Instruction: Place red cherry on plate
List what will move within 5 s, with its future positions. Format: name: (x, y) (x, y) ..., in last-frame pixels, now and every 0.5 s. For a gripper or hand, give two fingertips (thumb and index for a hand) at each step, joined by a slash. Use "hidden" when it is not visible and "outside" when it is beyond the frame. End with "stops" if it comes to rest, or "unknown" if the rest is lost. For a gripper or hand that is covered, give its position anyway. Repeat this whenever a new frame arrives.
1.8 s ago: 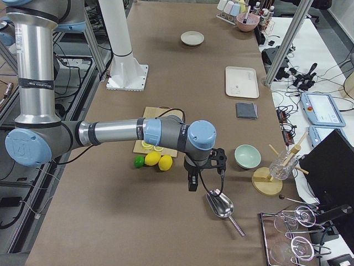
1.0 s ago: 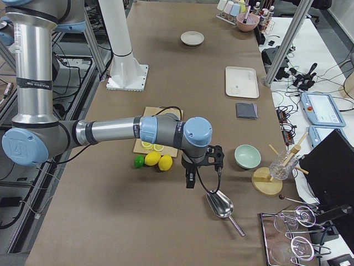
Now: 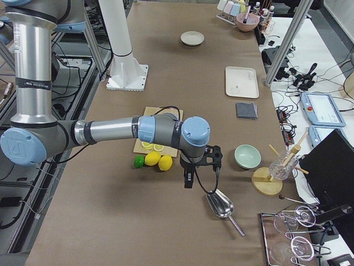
robot's left gripper: outside outside (195, 0)/(193, 2) (197, 8)/(195, 9) (196, 15)/(194, 16) (195, 24)/(193, 25) (194, 27)/(192, 28) (194, 30)/(192, 32) (193, 33)/(191, 35) stops
robot's right gripper: (188, 163)/(187, 184) (186, 165)/(186, 185) (186, 165)/(185, 186) (185, 165)/(184, 186) (185, 165)/(184, 186) (185, 165)/(184, 186) (184, 166)/(183, 186) (183, 165)/(181, 186) (181, 165)/(180, 186) (179, 165)/(178, 185) (177, 164)/(176, 184)

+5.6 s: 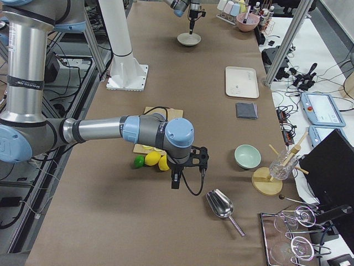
round cream plate: (189, 39) (193, 39) (196, 42) (196, 50) (195, 58) (192, 67) (189, 74) stops
robot's left gripper: (189, 35)/(189, 35) (191, 36)/(191, 36) (193, 39)/(193, 39) (193, 47)/(193, 48) (192, 55)/(192, 55) (188, 62)/(188, 62) (188, 67)/(188, 67) (187, 68)/(187, 68) (188, 65)/(188, 68) (193, 53)/(194, 57) (199, 35)/(200, 38)
robot's right gripper: (177, 164)/(176, 185) (177, 163)/(176, 184) (177, 163)/(175, 184) (175, 164)/(173, 184) (174, 165)/(172, 185) (173, 165)/(171, 185) (171, 165)/(169, 185) (169, 165)/(167, 185) (168, 165)/(166, 185) (169, 164)/(166, 185) (171, 162)/(168, 183)

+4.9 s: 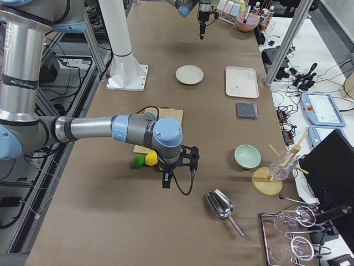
robot's left gripper: (199, 38)/(199, 41) (201, 28)/(202, 31) (200, 22)/(201, 24) (200, 18)/(201, 21) stops
robot's right gripper: (170, 163)/(168, 184) (177, 153)/(176, 172) (189, 127)/(190, 143) (190, 105)/(191, 118) (182, 98)/(183, 109) (174, 106)/(175, 116) (172, 114)/(172, 124) (170, 116)/(170, 126) (169, 116)/(169, 125) (167, 121)/(167, 127) (167, 122)/(167, 125)

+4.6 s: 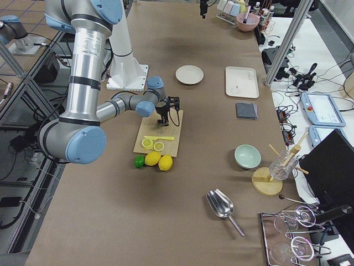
dark red cherry pair: (163, 121) (162, 120) (164, 111) (172, 84) (175, 72) (177, 68) (178, 68) (180, 69) (183, 71) (185, 72) (186, 74)
human hand: outside outside outside outside outside outside (335, 119)/(331, 124) (336, 115)/(332, 119) (338, 108)/(334, 111) (336, 101)/(332, 104) (325, 95)/(321, 97)
robot's right gripper: (167, 122)/(167, 126) (167, 121)/(167, 123) (168, 108)/(168, 110) (176, 84)/(176, 86) (182, 69)/(182, 72) (182, 68)/(182, 70) (181, 68)/(181, 70) (183, 71)/(183, 72) (187, 71)/(187, 73) (189, 74)/(189, 75) (191, 76)/(191, 78)

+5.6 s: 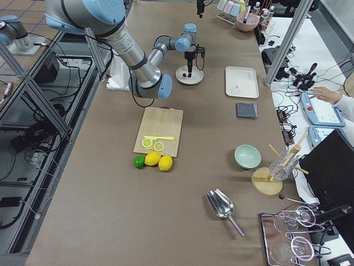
human hand: (313, 88)/(308, 90) (324, 85)/(318, 88) (327, 85)/(320, 88) (329, 86)/(321, 89) stops
robot's left gripper: (196, 16)/(198, 19) (196, 16)/(198, 19) (194, 15)/(195, 19) (191, 15)/(191, 18) (190, 14)/(190, 18) (189, 11)/(189, 15) (190, 4)/(190, 7) outside/(193, 3) outside/(193, 0) outside outside
robot's right gripper: (190, 70)/(190, 76) (186, 63)/(186, 71) (189, 70)/(190, 78) (197, 83)/(199, 91) (196, 99)/(200, 109) (198, 113)/(203, 124) (207, 125)/(211, 139) (211, 129)/(216, 145) (209, 142)/(214, 159) (208, 153)/(213, 171) (208, 160)/(212, 178)

